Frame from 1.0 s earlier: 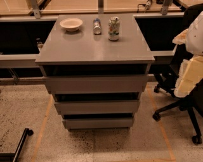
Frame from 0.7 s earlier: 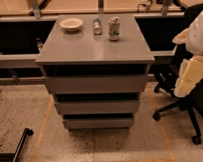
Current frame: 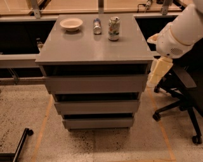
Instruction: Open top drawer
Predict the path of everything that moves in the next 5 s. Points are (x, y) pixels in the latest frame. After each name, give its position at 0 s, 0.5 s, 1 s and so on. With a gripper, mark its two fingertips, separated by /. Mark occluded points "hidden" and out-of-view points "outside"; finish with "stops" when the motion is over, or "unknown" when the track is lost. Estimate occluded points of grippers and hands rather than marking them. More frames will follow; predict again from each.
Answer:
grey top drawer: (96, 82) (96, 82) (96, 82) (96, 82) (96, 82) (96, 82) (96, 82) (96, 82) (96, 82) (96, 83) (95, 86)
robot gripper: (150, 85)/(148, 40) (144, 90)/(143, 48) (137, 94)/(138, 56) (132, 97)/(134, 62) (129, 99)/(132, 64) (126, 99)/(131, 67) (123, 98)/(129, 69) (121, 97)/(128, 70) (120, 95)/(128, 71) (120, 91)/(126, 74) (121, 89)/(123, 80)

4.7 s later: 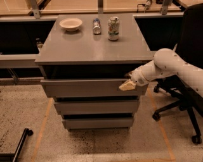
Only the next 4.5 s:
grey top drawer: (95, 84) (95, 87) (95, 88) (95, 87) (95, 86) (95, 87) (95, 89) (96, 92) (96, 95) (96, 104)
robot gripper: (121, 88)/(125, 76) (121, 90)/(122, 82) (121, 90)/(121, 83) (121, 89)/(121, 83) (118, 95)/(122, 80) (119, 102)/(127, 79) (120, 103)/(127, 83) (121, 103)/(125, 88) (122, 110)/(126, 93) (125, 116)/(129, 96)

